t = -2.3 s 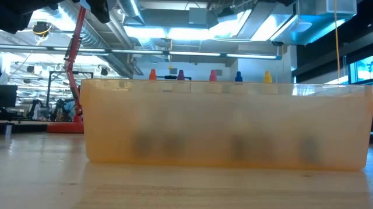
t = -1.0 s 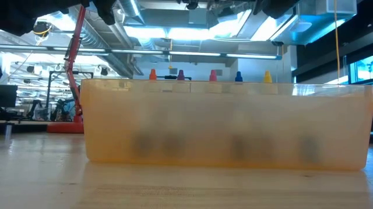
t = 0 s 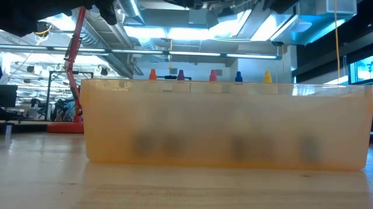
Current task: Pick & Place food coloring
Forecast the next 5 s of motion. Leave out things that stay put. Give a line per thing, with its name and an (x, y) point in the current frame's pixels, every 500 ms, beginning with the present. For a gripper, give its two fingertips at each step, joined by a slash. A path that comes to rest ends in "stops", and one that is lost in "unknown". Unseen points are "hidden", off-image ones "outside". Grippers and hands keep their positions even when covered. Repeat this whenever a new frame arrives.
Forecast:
small dark food coloring bottle: (174, 137) (174, 137) (174, 137) (174, 137) (177, 130) (180, 125) (180, 124) (180, 122) (178, 118) (178, 137) (178, 137)
robot's left gripper: outside outside (180, 38)/(178, 34) (201, 80)/(200, 77) (197, 104)/(195, 102) (194, 106)/(190, 104) (194, 105)/(191, 104) (190, 105)/(186, 103) (190, 105)/(185, 102) (179, 90)/(168, 82) (161, 17)/(155, 9)
robot's right gripper: outside outside outside outside outside outside/(256, 0) outside/(256, 0) outside outside outside (270, 15)/(265, 24)

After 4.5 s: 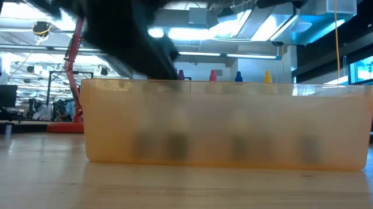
robot's left gripper: (179, 90)/(168, 82) (161, 17)/(155, 9) (167, 67)/(164, 65) (174, 88)/(174, 87) (177, 97)/(177, 96) (179, 122)/(179, 122) (178, 120)/(179, 119) (177, 122)/(177, 121) (175, 121)/(174, 121) (171, 123)/(170, 123) (172, 134)/(171, 135)
robot's right gripper: outside (270, 15)/(265, 24) (235, 28)/(233, 33) (222, 32)/(223, 39) (222, 32)/(223, 39) (223, 35)/(224, 41) (224, 39)/(225, 44) (224, 42)/(226, 47) (227, 46)/(229, 51) stops

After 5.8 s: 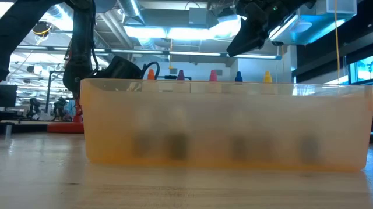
red food coloring bottle: hidden hidden hidden (169, 33) (153, 52) (143, 69) hidden hidden hidden hidden hidden
robot's left gripper: (171, 137)/(171, 138) (178, 117)/(179, 117) (177, 91)/(176, 92) (167, 26)/(162, 27) (158, 48)/(151, 52) (149, 53)/(141, 58) (149, 90)/(142, 92) (141, 99)/(134, 102) (143, 106)/(135, 108) (144, 109)/(136, 111) (148, 109)/(134, 112)
robot's right gripper: (227, 48)/(230, 52) (228, 48)/(230, 52) (226, 47)/(228, 50) (240, 60)/(243, 64) (241, 58)/(243, 64) (240, 57)/(244, 64) stops

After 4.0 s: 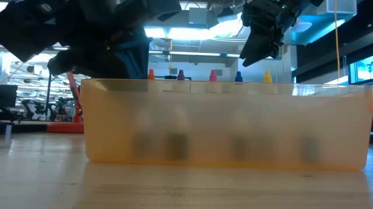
robot's left gripper: (143, 106)/(135, 108) (144, 109)/(136, 111) (148, 109)/(134, 112) (172, 59)/(155, 69) (167, 16)/(159, 15) (169, 46)/(165, 44) (163, 58)/(159, 58) (176, 79)/(172, 79) (181, 79)/(174, 80) (184, 81)/(173, 83) (188, 107)/(174, 111)
robot's right gripper: (241, 54)/(244, 62) (241, 54)/(244, 62) (241, 54)/(244, 62) (241, 54)/(244, 62) (231, 45)/(232, 51) (209, 56)/(210, 60) (208, 64)/(212, 70) (210, 68)/(215, 75) (213, 71)/(218, 77) stops

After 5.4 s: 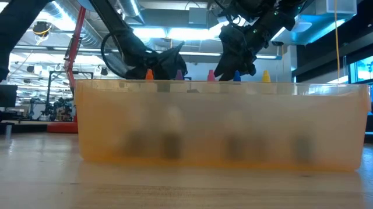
robot's left gripper: (193, 127)/(180, 132) (189, 136)/(179, 139) (185, 138)/(181, 139) (191, 106)/(189, 105) (192, 14)/(190, 9) (191, 22)/(188, 18) (199, 86)/(198, 84) (199, 100)/(198, 100) (198, 109)/(196, 109) (202, 104)/(202, 105) (201, 104)/(200, 106)
robot's right gripper: (214, 73)/(220, 79) (215, 73)/(221, 79) (215, 73)/(221, 79) (215, 71)/(219, 76) (217, 42)/(220, 48) (217, 38)/(220, 43) (228, 13)/(229, 23) (229, 9)/(231, 19) stops

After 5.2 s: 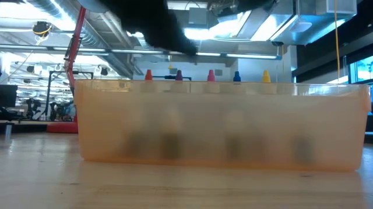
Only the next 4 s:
robot's left gripper: (196, 61)/(194, 57) (125, 3)/outside (117, 33)/(111, 24) (105, 34)/(99, 26) (103, 32)/(96, 24) (103, 33)/(96, 25) (105, 36)/(100, 29) stops
robot's right gripper: outside/(236, 9) (291, 13)/(282, 28) (293, 27)/(283, 42) (303, 30)/(291, 44) (305, 31)/(293, 44) (295, 38)/(288, 51) (281, 54)/(279, 59) (260, 71)/(256, 78) (251, 78)/(243, 82)

